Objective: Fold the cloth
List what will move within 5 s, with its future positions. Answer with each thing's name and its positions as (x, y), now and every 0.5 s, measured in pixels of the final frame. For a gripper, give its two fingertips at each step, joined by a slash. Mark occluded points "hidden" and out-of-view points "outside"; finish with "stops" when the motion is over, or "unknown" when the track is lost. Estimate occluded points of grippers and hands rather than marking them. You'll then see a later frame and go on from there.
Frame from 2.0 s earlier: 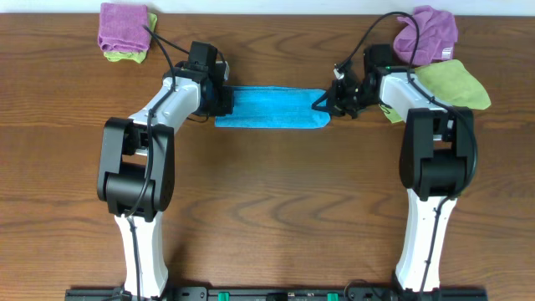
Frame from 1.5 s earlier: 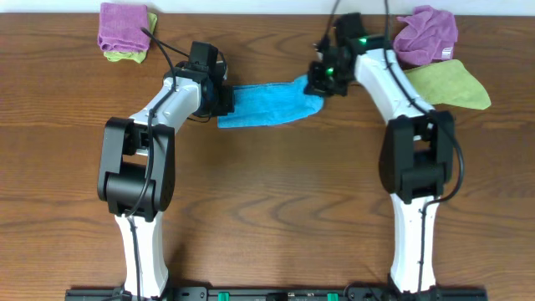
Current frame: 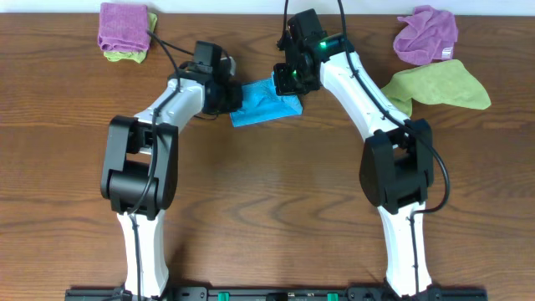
blue cloth: (265, 101) (264, 101) (261, 99) (251, 96) (241, 98) stops
robot's left gripper: (238, 102)/(238, 102) (230, 89)/(230, 89) (218, 76)/(218, 76) (174, 51)/(175, 51) (169, 61)/(171, 61) (170, 64)/(172, 64) (171, 64)/(174, 64) (140, 46)/(143, 46) (151, 60)/(152, 60) (191, 113)/(204, 103) (195, 135)/(210, 117)
robot's right gripper: (280, 88)/(280, 88) (280, 90)/(280, 90) (280, 89)/(280, 89) (260, 72)/(260, 72) (247, 90)/(247, 90) (232, 101)/(232, 101) (207, 120)/(218, 111) (199, 99)/(215, 85) (264, 57)/(264, 57) (277, 63)/(277, 63) (266, 64)/(266, 64)

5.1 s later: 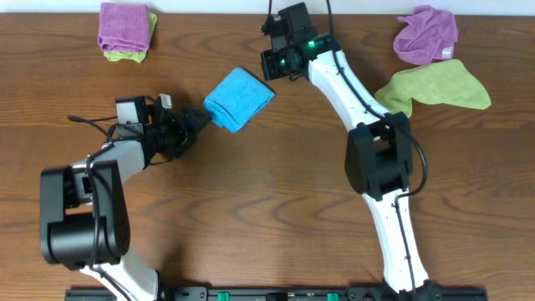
blue cloth: (238, 100) (233, 105) (227, 110) (222, 109) (165, 55) (116, 18) (106, 16) (110, 13) (113, 21) (116, 29) (118, 33)
robot's left gripper: (196, 135)/(211, 117) (202, 129)/(219, 110) (203, 127)/(220, 107) (212, 119)/(213, 118) (167, 22)/(168, 22) (102, 14)/(102, 13) outside (107, 9)/(107, 8) (115, 29)/(114, 13) (121, 41)/(118, 12) (98, 50)/(91, 20)
robot's right gripper: (264, 67)/(264, 67) (258, 84)/(258, 84) (237, 99)/(237, 99) (246, 99)/(246, 99) (294, 58)/(294, 58) (292, 66)/(292, 66) (288, 76)/(288, 76) (292, 86)/(292, 86) (288, 87)/(288, 87) (281, 90)/(281, 90) (273, 94)/(273, 94)

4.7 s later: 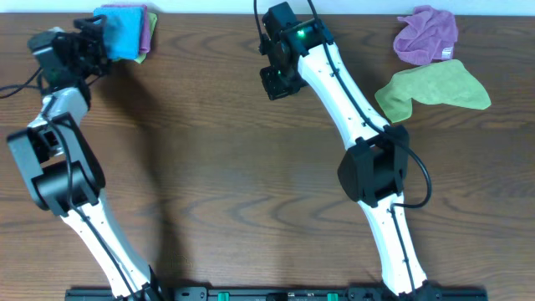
robot's left gripper: (105, 47)/(100, 16) (102, 50)/(94, 21) (85, 72)/(76, 42) (62, 53)/(64, 26) (93, 87)/(138, 83) (105, 169)/(163, 180) (133, 175)/(180, 182) (133, 176)/(180, 182) (145, 185)/(191, 202) (167, 185)/(207, 202) (170, 184)/(209, 201)
robot's right gripper: (277, 93)/(277, 93) (271, 94)/(271, 94) (269, 94)/(269, 94) (267, 89)/(274, 86) (297, 85)/(349, 61) (340, 163)/(398, 133) (313, 195)/(355, 174) stops

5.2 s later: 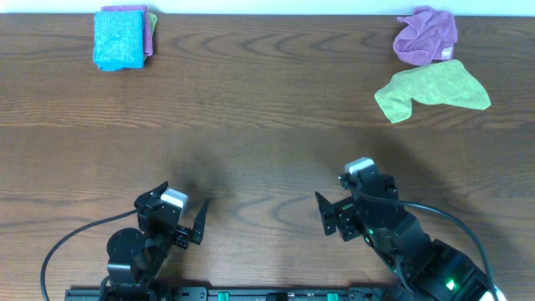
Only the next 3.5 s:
robot's right gripper: (316, 194)/(359, 175) (320, 199)/(363, 179) (370, 199)/(415, 195) (373, 198)/(418, 196) stops

